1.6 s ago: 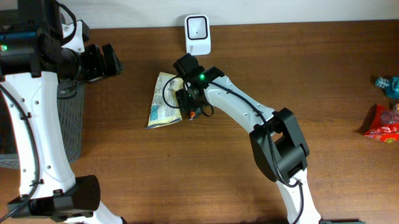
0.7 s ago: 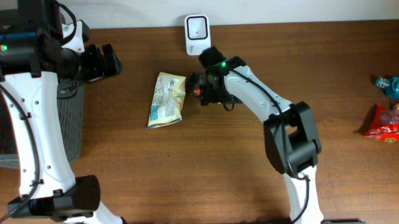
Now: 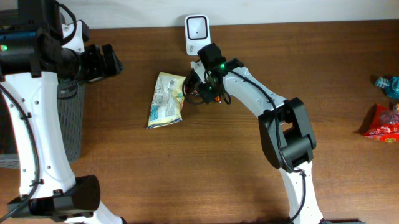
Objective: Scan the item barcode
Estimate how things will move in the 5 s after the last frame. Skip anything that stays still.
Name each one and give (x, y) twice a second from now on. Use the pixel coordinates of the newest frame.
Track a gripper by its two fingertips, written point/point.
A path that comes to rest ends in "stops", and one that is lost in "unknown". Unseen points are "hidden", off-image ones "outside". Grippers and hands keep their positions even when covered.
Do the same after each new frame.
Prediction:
small black and red snack packet: (204, 93) (203, 94) (202, 94) (203, 95) (202, 91) (196, 35) (194, 27) (272, 25) (363, 90) (379, 105) (377, 104)
pale yellow printed bag: (167, 100) (167, 100) (167, 100) (167, 100) (167, 100) (167, 100) (167, 100) (167, 100) (167, 100) (176, 103) (186, 107)
robot's right gripper: (203, 96)/(215, 87) (201, 87)/(215, 78) (204, 104)/(214, 98) (200, 93)/(210, 87) (201, 96)/(207, 93) (194, 41)/(200, 39) (192, 33)/(198, 32) (250, 19)/(257, 20) (390, 94)/(397, 103) (350, 39)/(368, 60) (170, 90)/(173, 90)

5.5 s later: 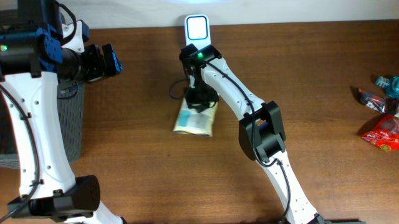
pale yellow printed bag: (197, 111) (211, 109) (211, 108) (211, 108) (190, 119) (190, 120) (195, 113) (200, 106) (205, 99) (203, 99) (201, 100)
robot's left gripper: (88, 81)/(122, 68) (90, 81)/(123, 67) (145, 88)/(145, 88) (199, 127)/(199, 127) (156, 96)/(156, 96) (169, 127)/(169, 127) (145, 97)/(145, 97) (190, 136)/(190, 136) (163, 88)/(163, 88) (185, 101)/(185, 101) (171, 95)/(171, 95)
robot's right gripper: (199, 112)/(199, 112) (238, 77)/(260, 76) (235, 76)/(235, 76) (220, 89)/(220, 89) (240, 104)/(240, 104) (200, 119)/(200, 119) (223, 100)/(223, 100) (215, 116)/(215, 116) (233, 94)/(233, 94) (220, 109)/(220, 109) (229, 104)/(229, 104)

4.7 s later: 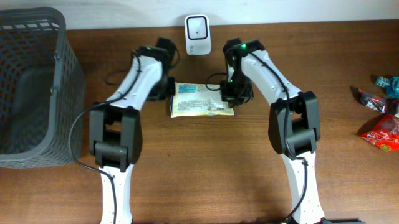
pale yellow printed bag: (202, 100) (201, 100) (199, 101) (195, 100) (189, 99) (182, 98) (189, 96) (206, 93) (225, 92) (226, 97) (230, 96)
robot's left gripper: (161, 100)/(161, 100) (179, 107)/(179, 107) (167, 84)/(167, 84) (151, 92)/(151, 92) (115, 81)/(142, 71) (113, 90)/(140, 81) (113, 90)/(140, 81) (113, 90)/(140, 81) (113, 90)/(140, 81) (113, 90)/(140, 81) (174, 95)/(188, 89)
robot's right gripper: (230, 106)/(230, 106) (228, 116)/(228, 116) (229, 87)/(229, 87) (244, 89)/(244, 89) (220, 82)/(246, 85) (195, 83)/(216, 84) (200, 87)/(200, 87) (230, 76)/(230, 76) (272, 50)/(272, 50) (222, 70)/(222, 70) (245, 66)/(245, 66)

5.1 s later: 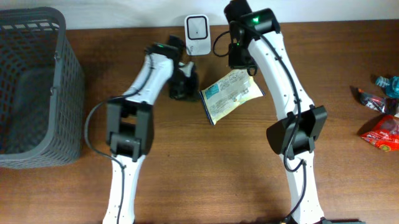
pale yellow printed bag: (232, 95) (251, 85) (239, 93) (231, 98) (226, 104) (224, 105) (222, 94) (219, 80) (201, 31) (208, 34) (195, 24)
robot's left gripper: (199, 101)/(201, 100) (244, 91)/(246, 91) (162, 75)/(175, 71) (191, 88)/(191, 88) (197, 97)/(197, 97) (131, 76)/(157, 68) (123, 79)/(150, 69) stops
robot's right gripper: (246, 65)/(246, 65) (240, 60)/(240, 60) (202, 73)/(215, 73) (251, 77)/(255, 78) (242, 104)/(246, 105) (225, 101)/(241, 86) (225, 114)/(234, 94) (220, 73)/(220, 73) (204, 33)/(204, 33) (211, 39)/(211, 39) (199, 23)/(199, 23)

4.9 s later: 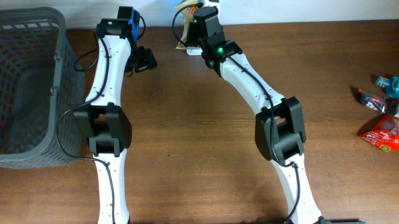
small black and red snack packet: (376, 102) (376, 102) hidden hidden hidden hidden (372, 95) stops
pale yellow printed bag: (193, 24) (201, 25) (340, 51) hidden hidden hidden (383, 105) stops
robot's right gripper: (198, 23)/(198, 23) (208, 27)/(208, 27) (344, 51)/(344, 51) (385, 82)/outside (373, 67)/outside (259, 102)/(300, 102) (263, 113)/(302, 109) (293, 141)/(327, 146) (279, 138)/(308, 137) (277, 137)/(309, 133) (277, 137)/(309, 133)

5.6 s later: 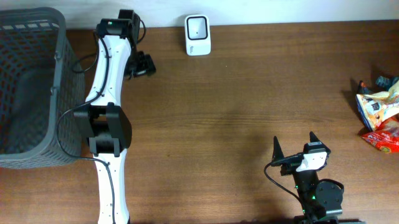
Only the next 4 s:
robot's left gripper: (121, 85)/(148, 76) (113, 89)/(145, 87) (96, 148)/(132, 145) (91, 145)/(125, 138) (93, 144)/(127, 140) (100, 143)/(133, 141) (97, 143)/(132, 141) (93, 144)/(128, 140) (93, 144)/(128, 140)

